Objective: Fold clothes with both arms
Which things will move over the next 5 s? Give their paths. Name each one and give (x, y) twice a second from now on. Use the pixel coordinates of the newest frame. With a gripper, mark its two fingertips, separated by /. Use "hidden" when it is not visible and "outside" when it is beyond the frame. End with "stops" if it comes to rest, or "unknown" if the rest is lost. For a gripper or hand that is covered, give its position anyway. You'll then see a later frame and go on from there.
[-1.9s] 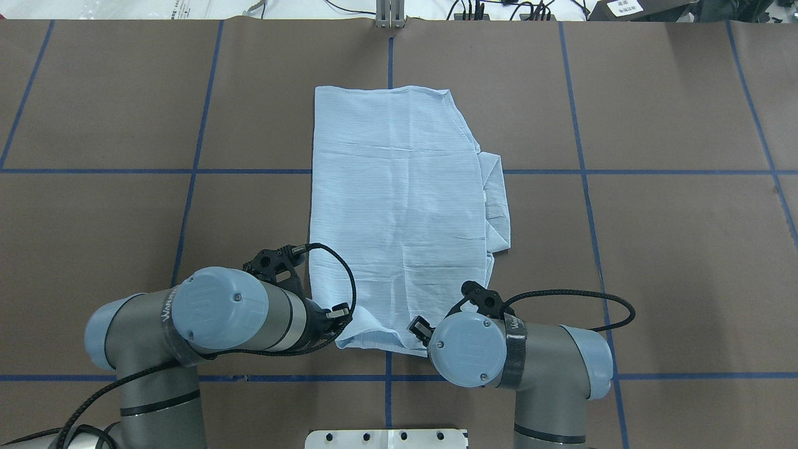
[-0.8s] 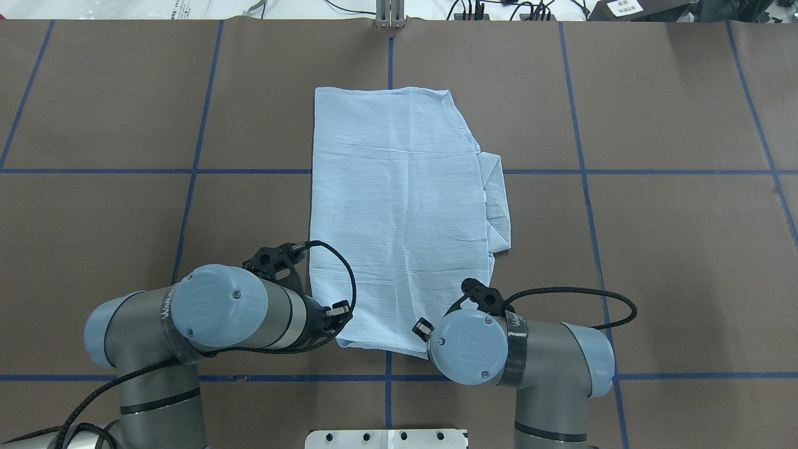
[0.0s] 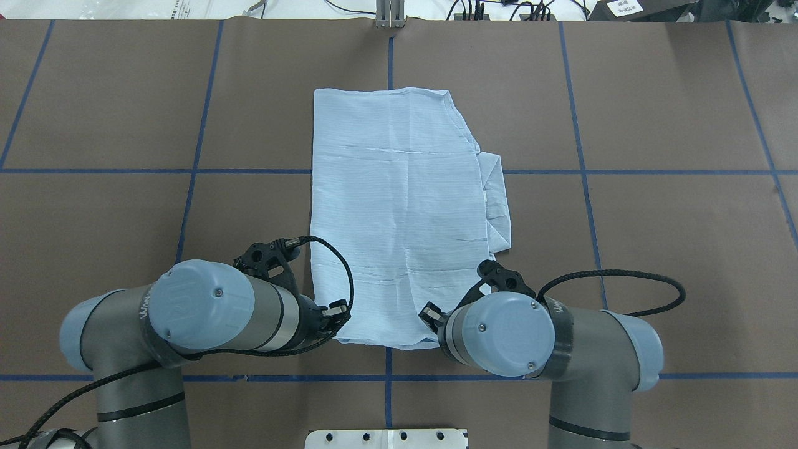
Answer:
light blue shirt: (404, 220) (403, 239) (403, 277) (399, 284) (400, 269) (400, 254) (400, 244) (398, 239) stops
robot's left gripper: (331, 329)/(332, 329) (323, 346)/(323, 346) (313, 382)/(313, 382) (313, 392)/(314, 392) (315, 326)/(316, 326) (318, 247)/(318, 247) (317, 204)/(317, 204) (317, 191)/(318, 191) (323, 187)/(324, 187) (321, 179)/(321, 179) (322, 174)/(322, 174)
robot's right gripper: (445, 336)/(446, 337) (447, 345)/(448, 346) (443, 388)/(443, 388) (444, 369)/(445, 370) (434, 308)/(435, 309) (444, 250)/(445, 251) (432, 205)/(433, 205) (433, 183)/(434, 183) (420, 171)/(421, 172) stops

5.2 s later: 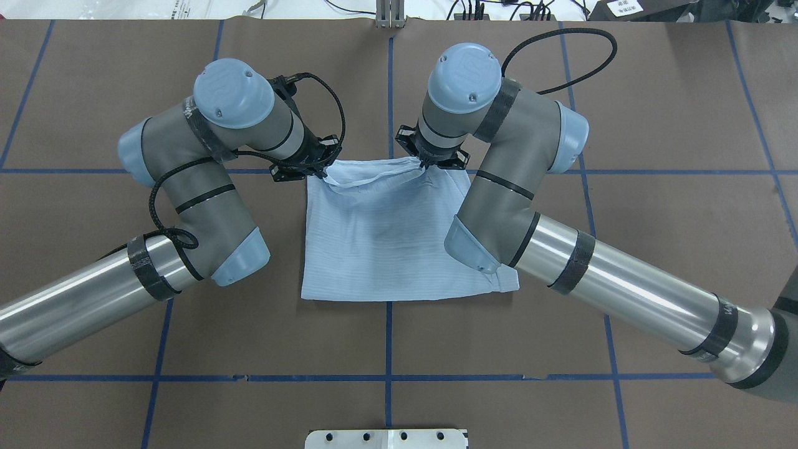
robot's left gripper: (322, 173)/(322, 173) (309, 178)/(335, 165) (288, 165)/(330, 145) (221, 138)/(267, 127) (92, 111)/(142, 116) outside/(6, 134) outside outside outside outside outside
robot's right gripper: (425, 164)/(426, 164) (411, 156)/(436, 167) (405, 143)/(448, 161) (480, 114)/(528, 123) (626, 99)/(675, 95) (770, 126)/outside outside outside outside outside outside

